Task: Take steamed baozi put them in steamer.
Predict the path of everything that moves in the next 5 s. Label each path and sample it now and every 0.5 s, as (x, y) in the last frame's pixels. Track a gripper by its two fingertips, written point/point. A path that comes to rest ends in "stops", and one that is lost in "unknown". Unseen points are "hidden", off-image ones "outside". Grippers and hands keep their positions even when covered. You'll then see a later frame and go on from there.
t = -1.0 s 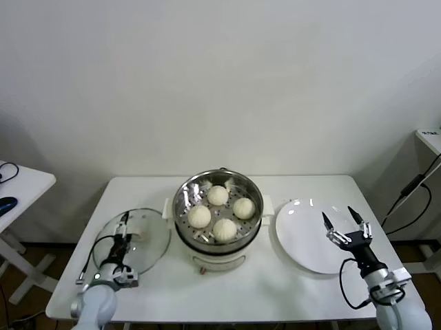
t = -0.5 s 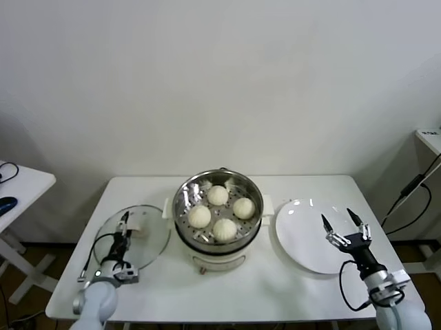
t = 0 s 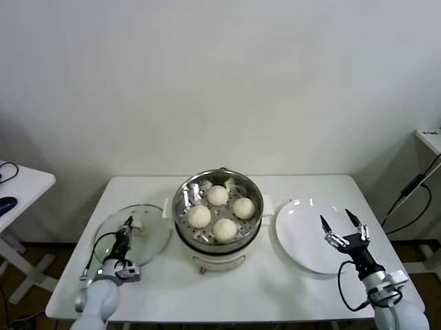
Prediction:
glass lid with cream handle: (132, 236) (130, 235) (122, 229) (120, 220) (135, 212) (178, 205) (198, 205) (212, 204) (216, 206) (218, 207) (220, 207)
robot's left gripper: (130, 214)/(131, 218) (130, 216)/(131, 217) (116, 207)/(116, 209) (101, 198)/(102, 199) (121, 187)/(122, 188) (165, 179)/(166, 181) (188, 179)/(189, 180) (206, 177)/(207, 179) (211, 177)/(211, 179) (213, 179)/(214, 180) (218, 178)/(219, 180)

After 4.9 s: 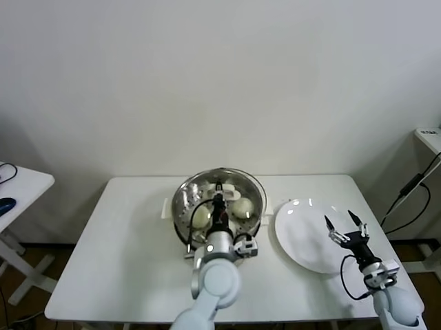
robot's left gripper: (218, 178)/(219, 180) (216, 178)/(216, 180) (216, 179)/(217, 181) (216, 180)/(216, 182) (216, 180)/(216, 182) (216, 180)/(216, 183) (214, 174)/(216, 188) (211, 172)/(215, 193) (199, 177)/(207, 198) (171, 187)/(190, 207) (119, 201)/(151, 210)

